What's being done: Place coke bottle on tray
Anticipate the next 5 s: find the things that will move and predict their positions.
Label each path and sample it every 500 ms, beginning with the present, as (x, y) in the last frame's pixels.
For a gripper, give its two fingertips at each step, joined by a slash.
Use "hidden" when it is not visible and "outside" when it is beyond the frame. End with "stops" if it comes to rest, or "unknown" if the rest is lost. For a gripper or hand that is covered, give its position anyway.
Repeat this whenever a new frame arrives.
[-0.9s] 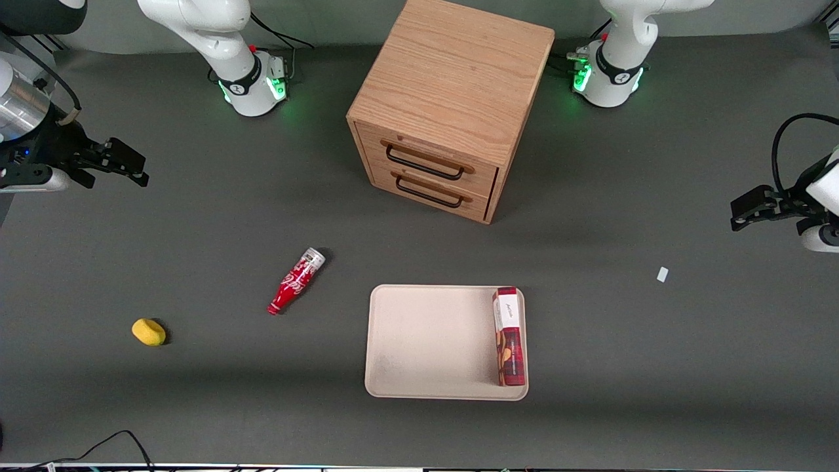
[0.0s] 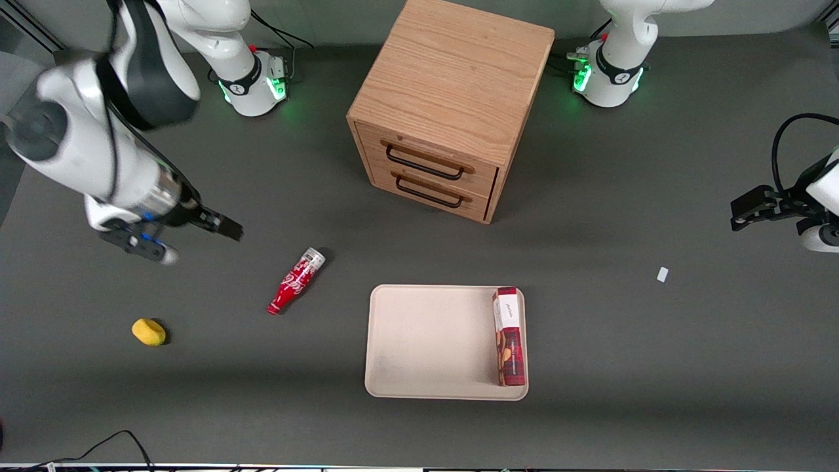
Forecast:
red coke bottle: (298, 281) (298, 281) (298, 281) (296, 283) (301, 291) (342, 316) (384, 343) (386, 348) (388, 349) (392, 349) (400, 349)
gripper: (201, 221)/(238, 235) (256, 254)/(282, 275) (283, 266)/(305, 288) (294, 274)/(306, 286) (296, 287)/(309, 299) (351, 313)/(363, 319) (384, 344)/(397, 345) (383, 348)/(396, 348) (374, 349)/(402, 350) (374, 349)/(402, 350) (368, 354)/(403, 355)

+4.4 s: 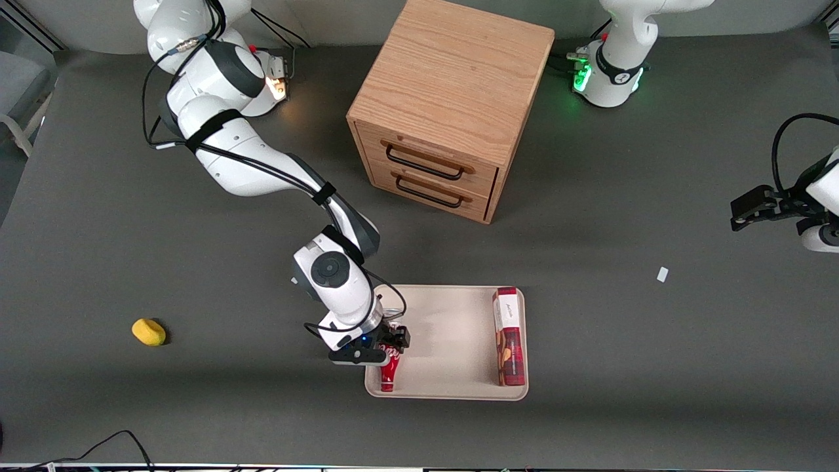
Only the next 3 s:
red coke bottle: (391, 349) (399, 349) (408, 349) (417, 349) (431, 350) (443, 350) (450, 350)
gripper: (374, 349)/(402, 350) (368, 353)/(404, 354) (336, 367)/(374, 369) (242, 316)/(281, 322) (158, 242)/(200, 246) (109, 191)/(154, 191) (97, 188)/(143, 189)

